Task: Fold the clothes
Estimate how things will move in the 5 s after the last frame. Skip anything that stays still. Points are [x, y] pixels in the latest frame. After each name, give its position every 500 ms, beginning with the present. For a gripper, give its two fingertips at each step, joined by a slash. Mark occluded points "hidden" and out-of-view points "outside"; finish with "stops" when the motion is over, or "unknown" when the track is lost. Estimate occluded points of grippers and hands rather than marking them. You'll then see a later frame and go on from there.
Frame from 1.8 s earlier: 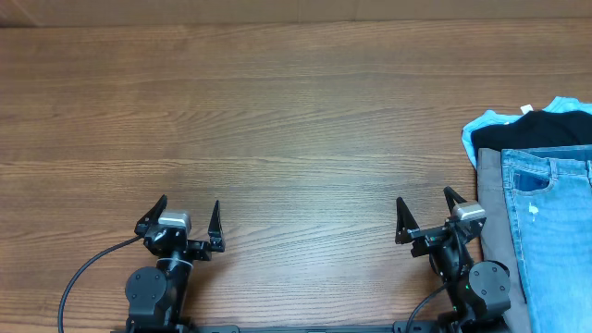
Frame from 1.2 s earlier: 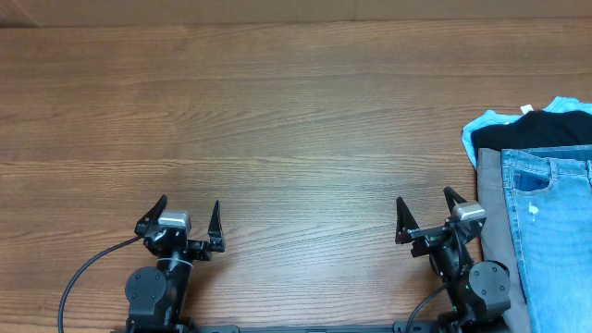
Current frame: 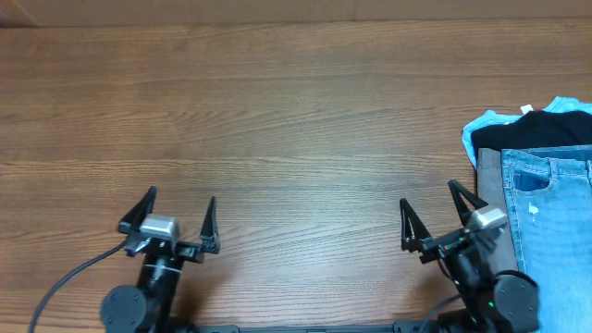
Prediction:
blue denim jeans: [552, 237] [552, 237] [552, 237] [552, 237] [552, 237] [556, 236] [551, 233] [487, 234] [423, 235] [385, 235] [385, 235]
robot's left gripper: [156, 187]/[211, 196] [155, 162]/[210, 165] [171, 153]/[222, 149] [174, 153]/[224, 148] [174, 150]/[224, 145] [174, 149]/[224, 145] [174, 155]/[224, 150] [163, 139]/[217, 137] [84, 106]/[160, 104] [102, 123]/[174, 122] [163, 137]/[217, 134]
robot's right gripper: [403, 199]/[450, 181] [399, 180]/[447, 176] [386, 142]/[432, 149] [501, 134]/[527, 166] [505, 158]/[519, 175] [514, 167]/[519, 172] [566, 129]/[566, 130] outside [302, 25]/[326, 18] [383, 0]/outside [413, 29]/[467, 29]

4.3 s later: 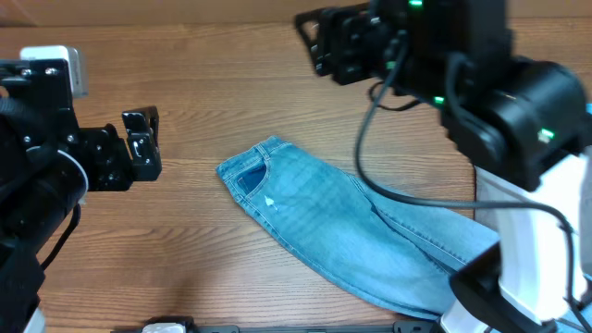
blue denim jeans: [385, 235] [385, 235] [385, 235] [391, 236] [379, 216] [302, 173] [229, 143] [228, 143] [228, 143] [242, 150] [256, 157]
robot's left gripper: [79, 117]/[157, 115] [155, 114]/[214, 112] [202, 160]/[241, 157] [244, 170]/[269, 169] [259, 163]/[259, 163] [79, 87]/[86, 81] [58, 92]/[97, 67] [20, 81]/[77, 59] [16, 84]/[80, 64] [32, 141]/[97, 117] [72, 199]/[123, 169]
robot's right gripper: [310, 19]/[350, 13] [438, 32]/[493, 32] [413, 38]/[468, 38] [413, 50]/[468, 50] [422, 45]/[480, 48] [425, 47]/[484, 50] [410, 61]/[462, 74] [411, 135]/[451, 152] [390, 207]/[418, 223] [442, 204]/[442, 204] [469, 193]/[477, 199]

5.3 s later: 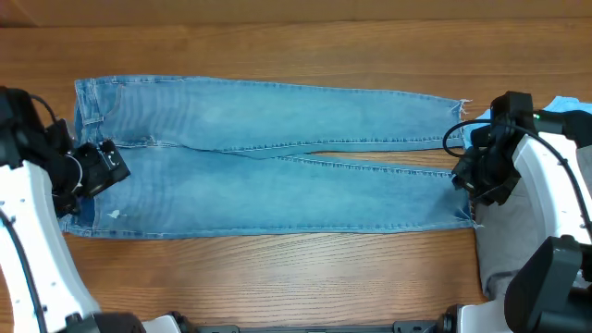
robot's left gripper: [80, 202]/[128, 173] [80, 249]/[115, 212] [83, 256]/[101, 222] [80, 243]/[90, 222] [78, 231]/[81, 223] [71, 236]/[71, 229] [70, 235]/[71, 227] [70, 236]/[71, 225] [69, 233]/[72, 217] [57, 252]/[67, 212] [69, 237]/[72, 226]
robot's right gripper: [458, 189]/[470, 197] [438, 185]/[451, 193] [434, 181]/[452, 192] [433, 177]/[454, 190] [436, 174]/[462, 192] [439, 178]/[464, 202] [439, 219]/[452, 240] [441, 218]/[445, 223] [450, 221]/[450, 222] [459, 207]/[459, 207] [459, 207]/[459, 207]

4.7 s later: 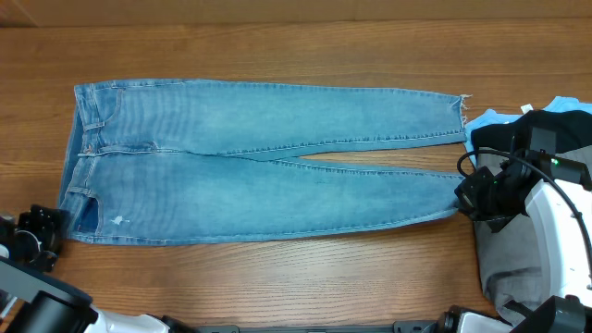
blue denim jeans: [253, 160] [253, 160] [253, 163] [246, 170] [240, 177] [232, 180] [222, 176] [213, 172] [216, 172] stops
robot's left gripper: [58, 246]/[67, 213] [69, 235]/[72, 227] [60, 227]/[60, 226] [27, 237]/[27, 236] outside [5, 227]/[5, 225] [9, 194]/[10, 191] [13, 186]/[15, 182] [12, 187]/[17, 178] [4, 198]/[23, 169] [35, 207]/[55, 177]
robot's right gripper: [459, 207]/[459, 207] [459, 207]/[459, 207] [468, 207]/[469, 207] [490, 214]/[490, 214] [494, 214]/[494, 214] [460, 161]/[460, 162] [432, 133]/[432, 133] [426, 111]/[426, 111] [421, 93]/[439, 122] [429, 125]/[457, 145] [428, 125]/[458, 136]

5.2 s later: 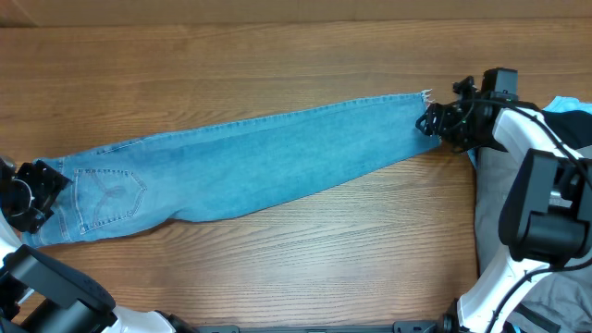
blue denim jeans: [218, 170] [224, 171] [292, 154] [357, 139] [305, 152] [265, 163] [270, 164] stops
robot's left gripper: [52, 211]/[70, 182] [61, 204]/[81, 176] [73, 192]/[97, 165] [80, 188]/[103, 160] [95, 182]/[113, 156] [62, 154]/[87, 125] [62, 156]/[88, 126] [112, 169]/[140, 146] [135, 186]/[169, 166] [144, 193]/[177, 172] [171, 181]/[186, 170]
robot's right gripper: [417, 126]/[444, 135] [423, 145]/[423, 145] [484, 113]/[484, 113] [526, 62]/[526, 62] [375, 77]/[376, 77] [241, 135]/[242, 135] [217, 179]/[235, 171] [351, 140]/[358, 141] [340, 187]/[345, 189] stops

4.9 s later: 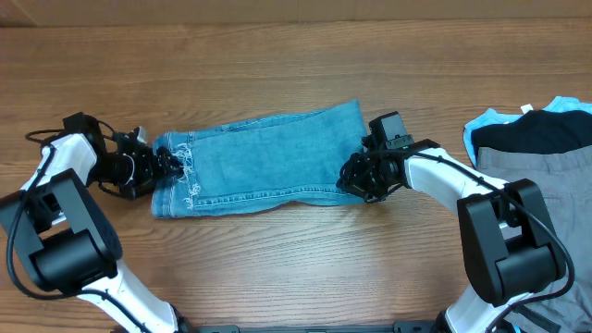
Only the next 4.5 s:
blue denim jeans: [270, 164] [271, 165] [194, 157] [215, 156] [222, 157] [222, 157] [222, 157] [223, 157] [230, 157] [237, 158]
robot's left gripper: [163, 186]/[186, 170] [185, 180]/[185, 180] [114, 136]/[115, 136] [183, 130]/[185, 130] [227, 137]/[244, 134] [210, 135]/[241, 125] [160, 119]/[195, 101] [173, 139]/[198, 130] [182, 166]/[206, 159] [182, 166]/[206, 158]
robot's right gripper: [340, 187]/[345, 190] [342, 194]/[346, 195] [347, 193]/[351, 195] [347, 191]/[351, 193] [347, 190]/[351, 192] [338, 185]/[347, 187] [264, 148]/[287, 142] [258, 163]/[272, 160] [280, 174]/[281, 174] [294, 137]/[299, 136]

